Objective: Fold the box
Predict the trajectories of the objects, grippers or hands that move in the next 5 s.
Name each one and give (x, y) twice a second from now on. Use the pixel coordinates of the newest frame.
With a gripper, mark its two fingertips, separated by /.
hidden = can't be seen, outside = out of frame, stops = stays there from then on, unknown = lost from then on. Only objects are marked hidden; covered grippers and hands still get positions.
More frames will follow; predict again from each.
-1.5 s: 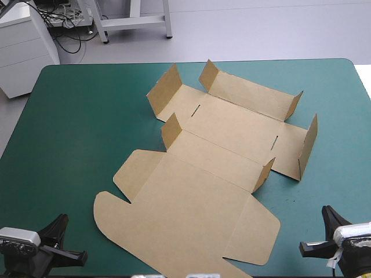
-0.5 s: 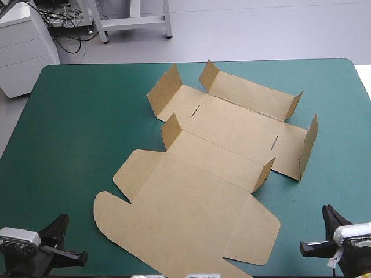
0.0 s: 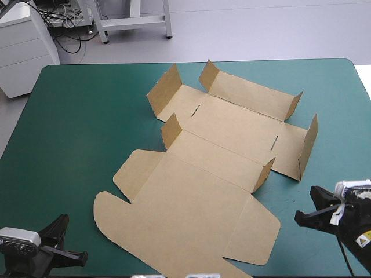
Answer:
brown cardboard box: (205, 170) (205, 170) (205, 170) (205, 170) (204, 170) (202, 169) (205, 169) (215, 171) (229, 165) (221, 175) (218, 180)
right gripper: (296, 214)/(313, 188) (283, 194)/(298, 176) (270, 174)/(284, 165) (260, 161)/(272, 158) (259, 165)/(269, 163) (260, 167)/(266, 166) (262, 162)/(266, 161) (265, 147)/(269, 146) (269, 130)/(273, 128) (240, 127)/(243, 124) (223, 125)/(226, 121)

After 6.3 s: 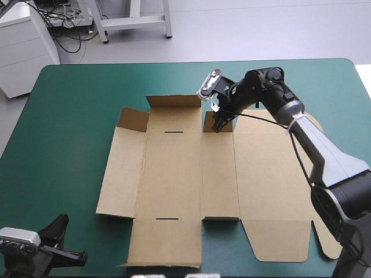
left gripper: (66, 215)/(86, 253) (66, 215)/(86, 253) (66, 215)/(86, 253) (66, 211)/(86, 248) (71, 196)/(87, 228) (90, 185)/(96, 207) (110, 174)/(106, 185) (123, 167)/(110, 171) (117, 172)/(101, 177) (116, 177)/(100, 182) (122, 179)/(109, 185)
right gripper: (216, 126)/(220, 118) (231, 124)/(241, 111) (249, 129)/(265, 111) (279, 164)/(296, 142) (286, 190)/(303, 166) (286, 193)/(303, 170) (286, 197)/(302, 173) (285, 199)/(302, 176) stops

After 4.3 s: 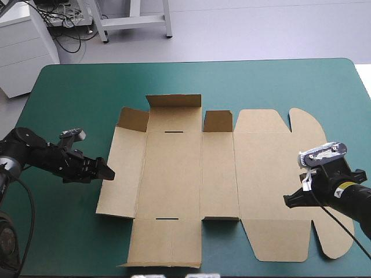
brown cardboard box: (225, 178) (225, 178) (225, 178) (226, 178) (226, 178) (227, 179) (229, 179) (231, 180) (228, 178) (224, 174) (218, 171)
left gripper: (114, 175)/(96, 180) (119, 179)/(105, 185) (126, 178)/(113, 184) (134, 175)/(120, 182) (142, 173)/(128, 180) (146, 176)/(132, 183) (140, 179)/(134, 183) (137, 181)/(134, 182) (144, 166)/(141, 167) (155, 144)/(152, 144) (166, 128)/(164, 127)
right gripper: (285, 200)/(302, 175) (284, 200)/(301, 176) (284, 200)/(300, 176) (284, 200)/(300, 176) (284, 200)/(300, 176) (284, 200)/(300, 176) (284, 200)/(300, 176) (284, 200)/(300, 176) (286, 196)/(302, 172) (288, 191)/(305, 165) (292, 186)/(308, 159)

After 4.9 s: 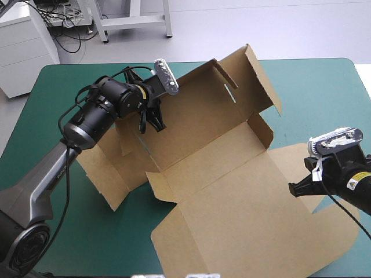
brown cardboard box: (220, 171) (213, 173) (208, 180) (205, 189) stops
left gripper: (163, 128)/(160, 127) (177, 128)/(175, 126) (183, 140)/(182, 137) (185, 154)/(184, 151) stops
right gripper: (290, 188)/(307, 160) (296, 183)/(314, 154) (298, 181)/(317, 151) (299, 177)/(317, 147) (299, 164)/(319, 133) (295, 131)/(311, 108) (276, 95)/(290, 85) (280, 88)/(288, 89) (275, 104)/(280, 104) (272, 112)/(276, 111) (265, 126)/(269, 127)

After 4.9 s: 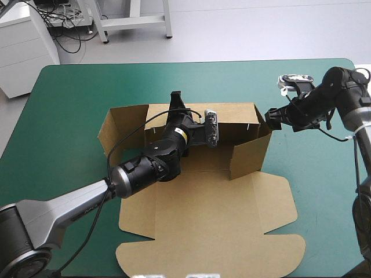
brown cardboard box: (203, 190) (202, 191) (201, 190) (201, 189) (200, 189) (201, 190) (204, 192) (207, 194) (209, 196) stops
left gripper: (185, 156)/(184, 153) (185, 156)/(184, 153) (186, 155)/(185, 152) (186, 154)/(185, 151) (186, 154)/(185, 151) (186, 159)/(184, 152) (185, 169)/(180, 153) (184, 180)/(177, 154) (183, 207)/(181, 165) (186, 211)/(186, 164) (157, 164)/(148, 133)
right gripper: (266, 124)/(270, 125) (256, 143)/(259, 144) (246, 147)/(248, 149) (238, 149)/(240, 150) (238, 149)/(240, 146) (241, 152)/(242, 143) (241, 152)/(243, 146) (241, 152)/(244, 148) stops

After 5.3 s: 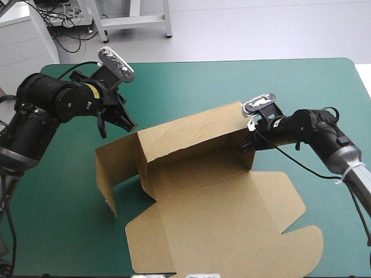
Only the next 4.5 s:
brown cardboard box: (212, 193) (231, 188) (230, 179) (228, 175) (226, 171) (226, 171) (229, 170) (240, 160) (245, 136) (236, 136)
left gripper: (134, 129)/(120, 110) (110, 112)/(96, 94) (111, 111)/(97, 93) (114, 117)/(99, 98) (117, 122)/(102, 103) (118, 125)/(103, 106) (116, 123)/(101, 106) (109, 118)/(94, 107) (100, 119)/(94, 114) (119, 116)/(116, 117)
right gripper: (242, 151)/(245, 148) (263, 134)/(267, 133) (259, 110)/(263, 109) (255, 111)/(263, 109) (252, 114)/(263, 111) (249, 122)/(260, 119) (260, 118)/(264, 117) (279, 105)/(283, 104) (306, 83)/(310, 82) (298, 81)/(302, 80)

